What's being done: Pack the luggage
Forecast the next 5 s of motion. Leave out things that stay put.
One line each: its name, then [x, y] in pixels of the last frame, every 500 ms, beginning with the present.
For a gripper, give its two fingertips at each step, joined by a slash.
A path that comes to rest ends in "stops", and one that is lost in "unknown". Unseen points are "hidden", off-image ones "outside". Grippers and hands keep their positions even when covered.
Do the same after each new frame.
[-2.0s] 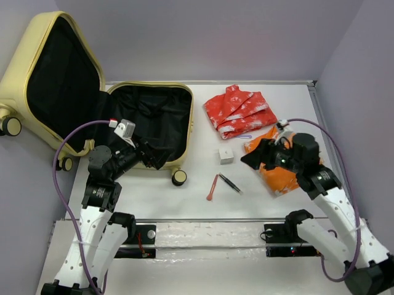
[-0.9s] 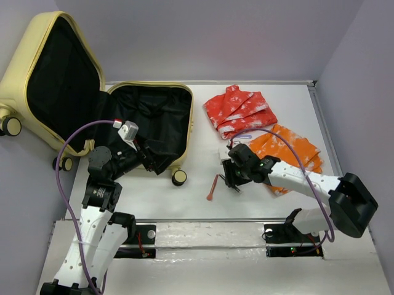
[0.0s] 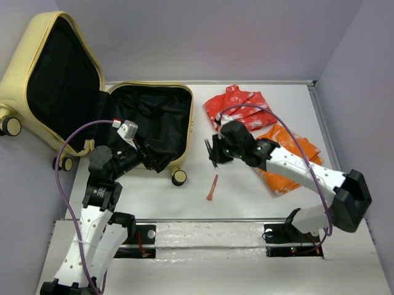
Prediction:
black pen: [211, 153] [163, 134] [147, 128] [147, 128] [147, 128] hidden hidden [147, 128] stops
pink makeup brush: [212, 187] [212, 187] [212, 187] [212, 187] [209, 183] [172, 133] [160, 142] hidden [155, 136] [156, 133] [156, 133]
small white box: hidden [226, 155] [226, 155] [226, 155] [226, 155] [226, 155] [222, 154] [184, 141] [145, 140] stops
robot's left gripper: [165, 142]/[177, 152] [169, 150]/[180, 157] [210, 174]/[224, 182] [208, 183]/[217, 188] [212, 182]/[214, 183] [171, 134]/[173, 134] [148, 133]/[169, 128] [148, 134]/[167, 133] [156, 139]/[174, 142] [208, 167]/[221, 176] [219, 175]/[233, 184]
robot's right gripper: [210, 157]/[212, 156] [179, 127]/[189, 126] [242, 139]/[253, 141] [244, 147]/[254, 148] [235, 155]/[247, 154] [218, 159]/[234, 156] [220, 155]/[229, 154] [181, 141]/[192, 136] [180, 135]/[197, 131] [296, 142]/[311, 158] [307, 163]/[318, 181]

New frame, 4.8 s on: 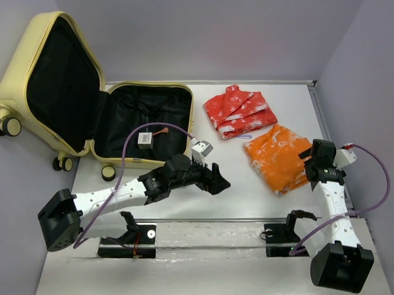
folded orange garment: [283, 159] [283, 159] [282, 156] [283, 154] [283, 154] [284, 154] [279, 143] [203, 133] [151, 126] stops
robot's left gripper: [216, 175]/[230, 184] [222, 174]/[237, 183] [231, 166]/[247, 173] [242, 152]/[258, 158] [249, 153]/[264, 158] [259, 156]/[261, 157] [258, 142]/[260, 143] [170, 109]/[173, 108] [106, 127]/[126, 117] [155, 125]/[174, 125] [178, 134]/[198, 137]
robot's right gripper: [309, 157]/[321, 176] [297, 166]/[306, 184] [302, 165]/[304, 169] [302, 162]/[305, 166] [301, 162]/[303, 165] [301, 161]/[303, 164] [291, 144]/[293, 147] [212, 102]/[215, 103] [170, 107]/[186, 108] [211, 102]/[217, 102] [222, 124]/[225, 124]

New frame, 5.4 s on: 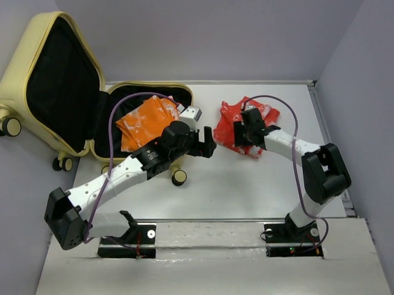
robot's left gripper: [195, 140]/[215, 145] [208, 145]/[227, 150] [198, 143]/[218, 149] [192, 142]/[212, 148] [189, 141]/[209, 148] [189, 144]/[209, 151] [191, 144]/[210, 151] [191, 144]/[210, 151] [191, 144]/[210, 151] [190, 142]/[209, 149] [175, 133]/[196, 136]
robot's right gripper: [237, 141]/[248, 140] [274, 144]/[277, 145] [267, 145]/[274, 148] [264, 141]/[270, 144] [267, 143]/[272, 145] [270, 149]/[277, 151] [266, 148]/[278, 152] [267, 153]/[276, 156] [273, 153]/[275, 153] [256, 138]/[258, 138] [167, 103]/[183, 103]

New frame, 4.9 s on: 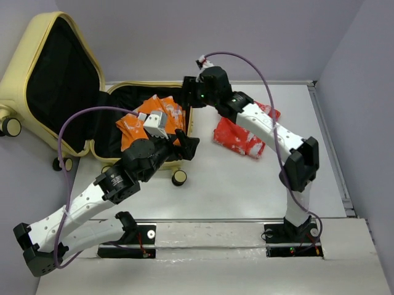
folded red garment: [246, 127] [246, 127] [246, 127] [246, 127] [246, 127] [248, 124] [248, 125] [223, 113] [177, 111] [148, 121] [148, 122]
robot's left gripper: [177, 135]/[198, 138] [190, 136]/[211, 140] [211, 134]/[230, 137] [212, 134]/[229, 135] [217, 133]/[233, 133] [222, 132]/[235, 133] [229, 134]/[231, 134] [226, 128]/[229, 128] [144, 113]/[150, 111] [96, 116]/[116, 105] [56, 147]/[77, 128]
robot's right gripper: [176, 99]/[188, 99] [236, 120]/[254, 125] [262, 130]/[278, 139] [257, 128]/[271, 137] [257, 130]/[269, 139] [258, 122]/[265, 129] [259, 127]/[261, 128] [248, 115]/[250, 117] [183, 95]/[185, 95] [161, 116]/[175, 117] [179, 112]/[194, 109]

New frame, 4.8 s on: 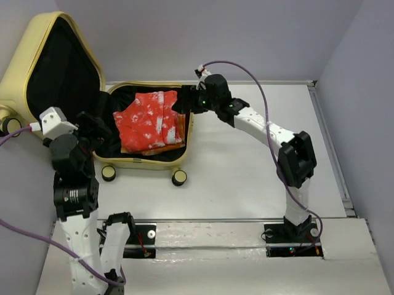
yellow suitcase: [95, 101] [95, 101] [96, 100] [130, 114] [144, 120] [144, 120] [145, 120] [159, 122] [175, 125] [187, 127] [186, 128]
robot's left gripper: [77, 133]/[99, 118] [48, 142]/[65, 126] [49, 123]/[49, 123] [120, 129]/[141, 131] [139, 119]/[161, 127] [106, 91]/[106, 91] [89, 106]/[89, 106] [107, 116]/[107, 116] [144, 140]/[144, 140] [149, 153]/[149, 153] [137, 122]/[137, 122]
robot's right gripper: [172, 109]/[187, 107] [189, 132]/[203, 128] [194, 144]/[208, 140] [197, 139]/[213, 137] [215, 133]/[217, 133] [219, 138]/[219, 138] [220, 143]/[220, 143] [234, 137]/[234, 137] [239, 127]/[239, 127] [219, 100]/[221, 100] [241, 81]/[241, 81]

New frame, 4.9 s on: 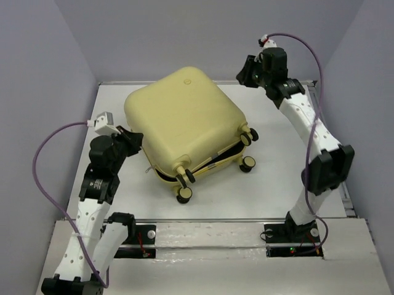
yellow suitcase: [186, 128] [186, 128] [186, 128] [184, 128] [181, 126] [184, 120] [188, 119] [188, 119] [188, 119] [189, 118] [195, 119]
robot's left gripper: [141, 133]/[141, 133] [136, 79]/[136, 79] [133, 75]/[133, 75] [146, 98]/[146, 98] [133, 132]/[133, 132] [158, 165]/[158, 165] [170, 162]/[170, 162] [168, 162]/[168, 162] [169, 161]/[169, 161] [169, 160]/[169, 160] [168, 158]/[168, 158]
robot's right gripper: [237, 77]/[240, 77] [211, 178]/[211, 178] [230, 174]/[230, 174] [236, 155]/[236, 155] [232, 119]/[232, 119] [198, 76]/[212, 78] [214, 104]/[214, 104] [216, 177]/[222, 173] [207, 165]/[212, 161] [207, 164]/[207, 164] [195, 179]/[195, 179]

